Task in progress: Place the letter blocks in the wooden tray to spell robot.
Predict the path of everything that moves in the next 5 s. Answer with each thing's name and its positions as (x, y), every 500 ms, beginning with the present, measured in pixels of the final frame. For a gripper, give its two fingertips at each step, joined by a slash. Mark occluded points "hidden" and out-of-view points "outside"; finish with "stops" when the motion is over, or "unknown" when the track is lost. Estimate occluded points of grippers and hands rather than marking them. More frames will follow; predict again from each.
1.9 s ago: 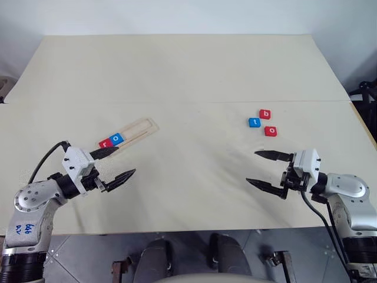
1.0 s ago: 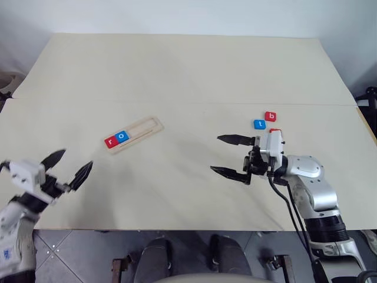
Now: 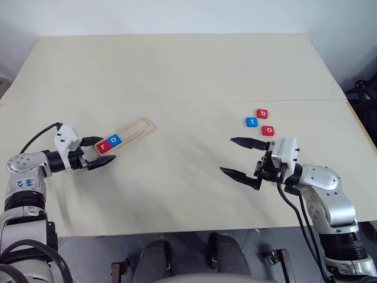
wooden tray: (125, 137) (147, 142) (198, 154) (201, 158) (205, 163) (204, 164) (203, 164) stops
red letter b block: (263, 114) (266, 115) (271, 116) (270, 116) (270, 117) (267, 115) (266, 114) (264, 113) (263, 113) (264, 119) (263, 150)
red letter o block: (268, 131) (272, 132) (276, 134) (276, 134) (275, 134) (272, 133) (271, 132) (270, 130) stops
blue letter t block: (252, 122) (256, 123) (260, 124) (260, 124) (259, 124) (256, 123) (255, 123) (253, 122) stops
left gripper: (104, 139)/(116, 156) (125, 141)/(134, 159) (173, 143)/(175, 167) (156, 146)/(162, 171) (139, 150)/(149, 174) (131, 147)/(144, 171) (129, 141)/(145, 164) (132, 138)/(149, 161) (135, 141)/(153, 163) (139, 137)/(156, 161) (152, 140)/(164, 166)
right gripper: (230, 139)/(220, 167) (238, 142)/(226, 170) (272, 160)/(257, 184) (287, 160)/(268, 181) (303, 160)/(279, 178) (299, 141)/(274, 155) (287, 122)/(264, 131) (275, 110)/(255, 116) (269, 109)/(254, 113) (268, 116)/(259, 119) (267, 147)/(257, 151)

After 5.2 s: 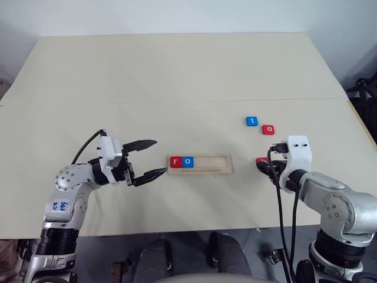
red letter b block: (262, 162) (264, 163) (263, 163) (260, 162) (246, 153) (214, 156) (203, 160) stops
left gripper: (157, 141)/(168, 168) (155, 143)/(166, 169) (154, 143)/(165, 171) (158, 147)/(167, 177) (152, 148)/(162, 177) (147, 151)/(159, 179) (149, 150)/(161, 178) (149, 149)/(162, 176) (148, 149)/(161, 176) (145, 150)/(158, 177) (145, 151)/(159, 177)
right gripper: (267, 160)/(256, 164) (270, 154)/(253, 165) (266, 154)/(265, 180) (259, 152)/(260, 175) (248, 147)/(247, 160) (215, 150)/(216, 163) (204, 152)/(205, 167) (206, 151)/(208, 169) (216, 157)/(217, 163) (208, 160)/(208, 164) (207, 160)/(207, 163)

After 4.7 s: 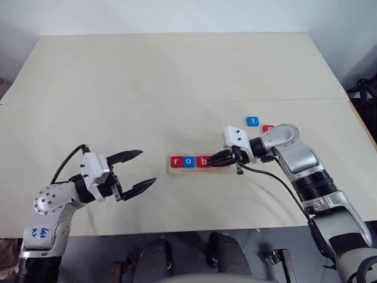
red letter o block: (269, 130) (267, 129) (270, 130) (271, 131) (268, 130) (271, 131) (271, 131) (270, 130) (269, 130) (259, 158) (252, 162)
left gripper: (143, 152)/(157, 178) (147, 150)/(160, 177) (147, 148)/(160, 175) (149, 144)/(161, 169) (152, 140)/(164, 166) (150, 142)/(163, 168) (149, 142)/(163, 167) (150, 141)/(164, 167) (150, 141)/(164, 167) (153, 145)/(164, 171) (150, 147)/(163, 173)
right gripper: (207, 160)/(207, 164) (207, 159)/(207, 162) (230, 149)/(227, 157) (272, 149)/(259, 162) (304, 147)/(280, 160) (287, 130)/(265, 138) (281, 123)/(261, 129) (278, 126)/(262, 130) (275, 130)/(264, 134) (265, 158)/(254, 163) (260, 164)/(240, 173)

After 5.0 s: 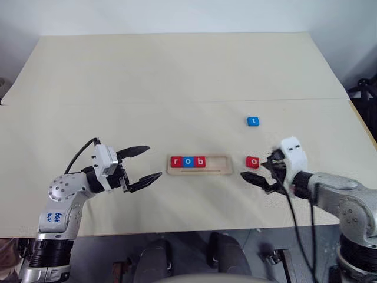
red letter o block: (252, 162) (252, 162) (250, 162) (250, 159) (223, 160) (212, 162) stops
left gripper: (150, 147)/(163, 173) (155, 149)/(166, 176) (161, 152)/(170, 182) (158, 152)/(168, 181) (157, 153)/(168, 181) (155, 153)/(167, 182) (155, 153)/(166, 182) (155, 152)/(167, 181) (154, 152)/(167, 180) (154, 152)/(166, 180) (152, 151)/(164, 178)
right gripper: (260, 164)/(240, 173) (266, 152)/(259, 176) (254, 150)/(250, 172) (251, 153)/(248, 166) (222, 154)/(222, 167) (210, 153)/(212, 171) (216, 152)/(217, 168) (219, 160)/(219, 167) (216, 164)/(216, 167) (245, 164)/(243, 170) (271, 157)/(263, 168)

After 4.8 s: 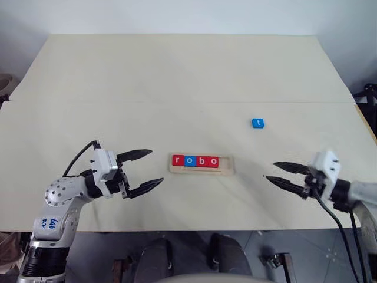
blue letter t block: (258, 123) (257, 122) (255, 121) (256, 123) (266, 142) (262, 164) (261, 163) (255, 161) (235, 158) (221, 159) (220, 160)
right gripper: (273, 164)/(266, 176) (268, 147)/(259, 156) (263, 131)/(253, 136) (262, 121)/(250, 124) (270, 140)/(257, 142) (265, 158)/(248, 165) (263, 156)/(261, 180) (257, 155)/(256, 171) (236, 151)/(236, 164) (222, 151)/(223, 168) (222, 149)/(223, 164)

